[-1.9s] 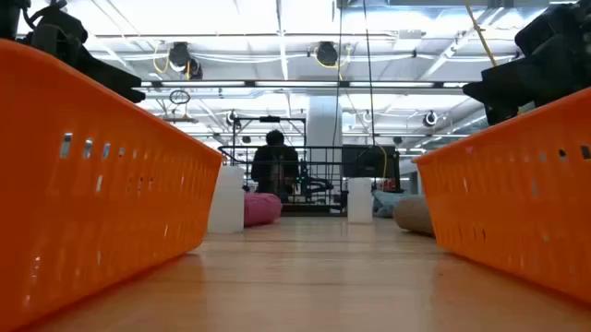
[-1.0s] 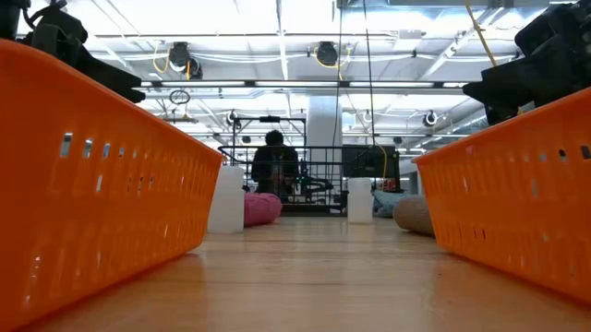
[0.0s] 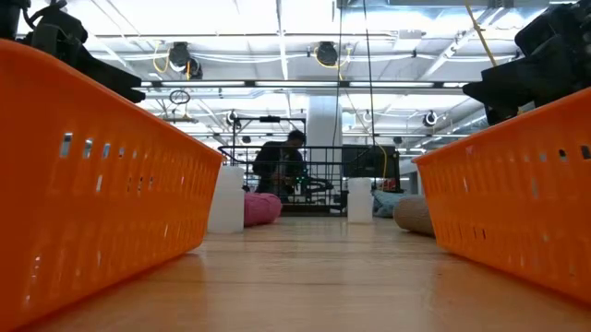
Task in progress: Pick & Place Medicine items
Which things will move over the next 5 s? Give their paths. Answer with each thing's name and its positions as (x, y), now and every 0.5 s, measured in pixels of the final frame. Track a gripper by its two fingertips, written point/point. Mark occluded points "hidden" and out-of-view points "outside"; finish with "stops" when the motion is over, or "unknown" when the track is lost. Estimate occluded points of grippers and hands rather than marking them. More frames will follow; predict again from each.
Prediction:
robot's left gripper: (148, 96)/(141, 82) (148, 96)/(141, 82) (148, 96)/(141, 82) (148, 96)/(141, 82) (148, 96)/(141, 82) (148, 96)/(141, 82) (148, 96)/(141, 82) (148, 95)/(142, 81) (148, 88)/(141, 51) (133, 106)/(109, 67) (105, 116)/(79, 89)

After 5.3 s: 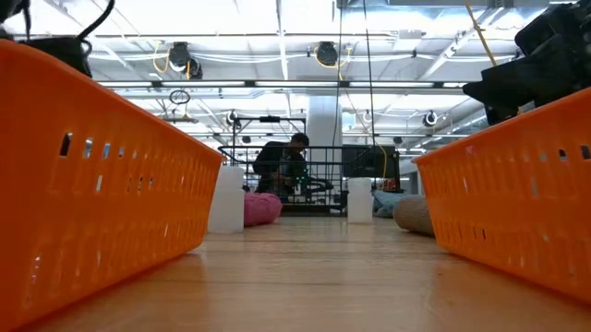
robot's left gripper: (81, 168)/(63, 150) (33, 235)/(5, 221) (68, 235)/(32, 238) (84, 233)/(51, 241) (81, 235)/(55, 240) (83, 233)/(64, 234) (95, 229)/(72, 233) (100, 221)/(83, 221) (102, 225)/(86, 225) (101, 237)/(83, 242) (113, 223)/(104, 223)

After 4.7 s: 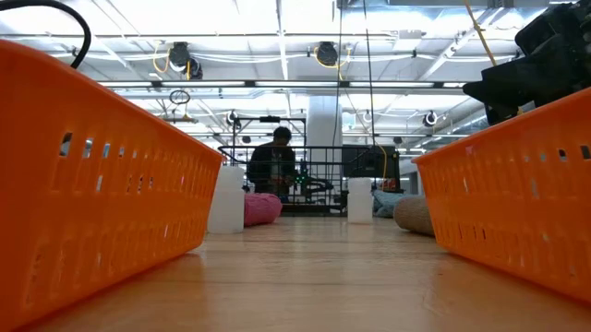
clear pill bottle with white cap and pink pills: hidden hidden (210, 87) (278, 80) (346, 74) (356, 82) (345, 97) (338, 104) (332, 109) (323, 118) (315, 126)
robot's left gripper: (100, 238)/(82, 243) (150, 186)/(143, 184) (237, 106)/(235, 100) (303, 108)/(305, 103) (376, 95)/(382, 86) (370, 108)/(375, 101) (361, 124)/(366, 118) (361, 124)/(366, 117) (359, 127)/(363, 122) (334, 156)/(336, 157) (334, 145)/(336, 149)
robot's right gripper: (485, 94)/(471, 103) (485, 94)/(471, 103) (485, 93)/(471, 103) (482, 58)/(469, 72) outside/(473, 8) outside/(369, 13) (334, 47)/(325, 67) (337, 70)/(329, 85) (347, 90)/(338, 102) (341, 101)/(346, 119) (323, 97)/(330, 134)

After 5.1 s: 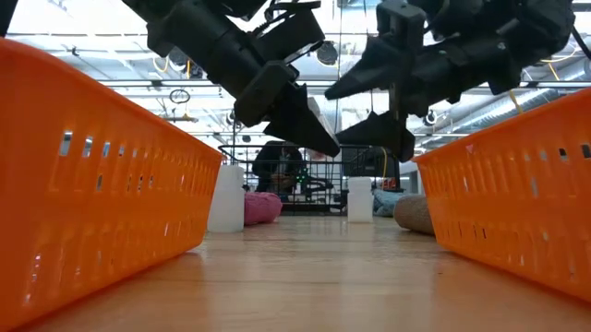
clear pill bottle with white cap and pink pills: (313, 128) (315, 123) (315, 120) (307, 128) (300, 144) (294, 166) (298, 181) (307, 191) (309, 197) (302, 200) (302, 200)
robot's left gripper: (334, 145)/(336, 149) (337, 135)/(340, 141) (337, 135)/(340, 141) (324, 146)/(326, 155) (314, 166)/(316, 168) (305, 201)/(304, 202) (328, 184)/(328, 182) (322, 234)/(321, 236) (323, 222)/(320, 224) (328, 152)/(323, 140) (308, 67)/(297, 37)
robot's right gripper: (322, 88)/(329, 129) (324, 99)/(336, 150) (307, 90)/(323, 142) (295, 106)/(314, 157) (307, 94)/(316, 147) (312, 34)/(311, 82) (315, 19)/(314, 62) (315, 5)/(313, 48) (315, 2)/(312, 45) outside/(318, 24) outside/(321, 21)

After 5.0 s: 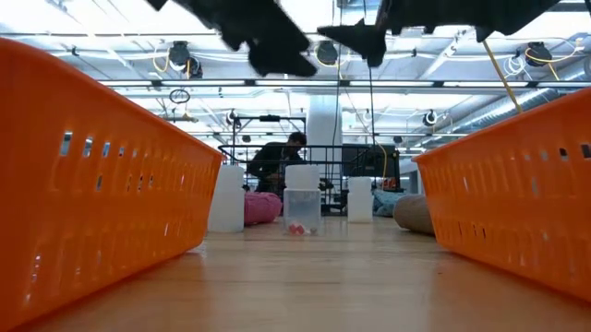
clear pill bottle with white cap and pink pills: (302, 200) (302, 200) (302, 200) (302, 200) (302, 200) (302, 200) (302, 200) (317, 175) (355, 111) (392, 48) (483, 12)
robot's left gripper: (308, 67)/(297, 37) (292, 25)/outside outside (164, 28)/outside (169, 50)/(159, 24) (170, 54)/(161, 29) stops
robot's right gripper: outside/(321, 21) outside outside outside/(297, 27) (270, 133)/(279, 141) (287, 169)/(295, 168) (289, 176)/(294, 175) (289, 179)/(293, 178) (288, 177)/(289, 179) (335, 42)/(329, 59) outside

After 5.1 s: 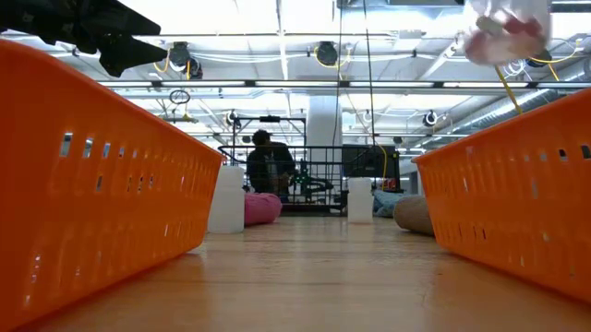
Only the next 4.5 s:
clear pill bottle with white cap and pink pills: (508, 9) (552, 97) (574, 152) (574, 179) (574, 186) stops
robot's right gripper: outside (581, 35)/(510, 64) outside/(535, 109) outside/(552, 147) outside/(540, 154) outside/(537, 120) outside outside (343, 25)/(343, 38) (333, 48)/(334, 55)

